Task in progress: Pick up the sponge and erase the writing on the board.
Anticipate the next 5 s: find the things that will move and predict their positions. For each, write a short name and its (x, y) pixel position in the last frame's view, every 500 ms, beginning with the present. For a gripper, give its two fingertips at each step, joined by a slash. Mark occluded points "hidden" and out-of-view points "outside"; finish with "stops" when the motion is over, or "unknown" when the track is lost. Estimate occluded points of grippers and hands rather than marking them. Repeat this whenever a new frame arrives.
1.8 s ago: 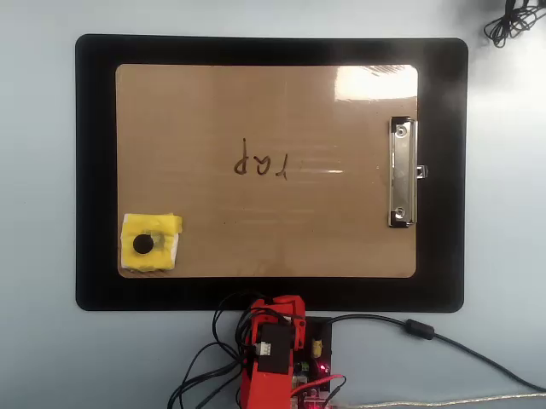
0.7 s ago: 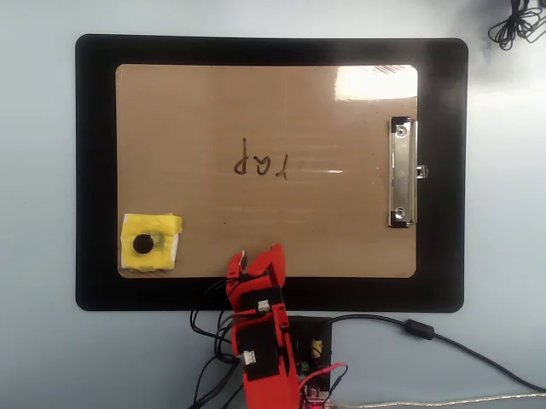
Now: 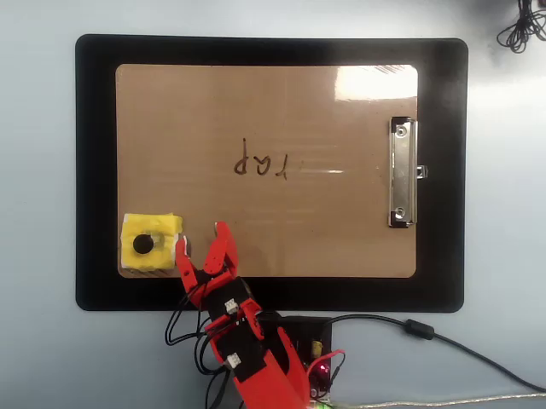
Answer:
yellow sponge with black knob: (150, 242) (150, 242) (150, 242) (150, 242) (150, 242) (150, 242) (151, 241) (158, 241) (168, 241) (193, 230) (233, 209)
red robot gripper: (183, 236)/(218, 222) (138, 227)/(170, 206) (137, 242)/(167, 220) (114, 228)/(143, 204) (116, 234)/(140, 210) (117, 241)/(136, 215) (123, 239)/(137, 217) (136, 236)/(148, 216) (148, 239)/(160, 219) (176, 219)/(189, 207) (223, 191)/(236, 186)

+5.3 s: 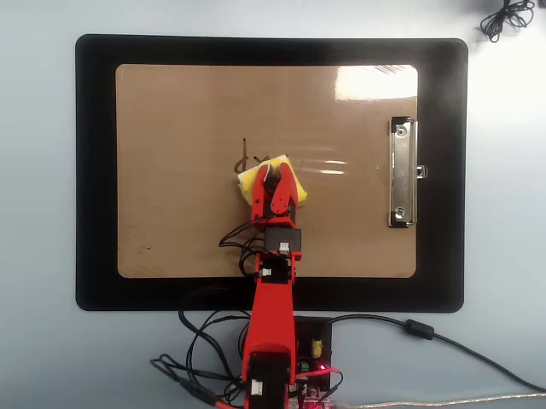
yellow sponge with black knob: (272, 187) (282, 178) (281, 188) (282, 163) (277, 148) (261, 166) (250, 176) (247, 153) (251, 147) (261, 160) (305, 152)
red robot gripper: (266, 164)/(282, 164) (278, 156)/(292, 155) (276, 167)/(290, 166) (277, 142)/(291, 141) (270, 126)/(284, 125) (251, 144)/(266, 142) (240, 155)/(255, 153) (238, 133)/(251, 131) (242, 126)/(255, 125) (253, 141)/(266, 139) (302, 130)/(315, 130)

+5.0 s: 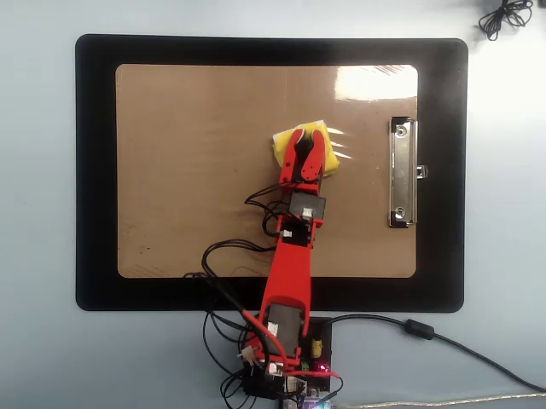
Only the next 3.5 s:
yellow sponge with black knob: (305, 152) (306, 154) (269, 159) (200, 195) (154, 235) (150, 248) (154, 250) (155, 251)
red robot gripper: (302, 130)/(315, 130) (304, 132)/(317, 133) (261, 139)/(274, 138) (187, 177)/(199, 171) (136, 220)/(147, 210) (123, 233)/(139, 219) (115, 235)/(141, 213) (203, 232)/(235, 220)

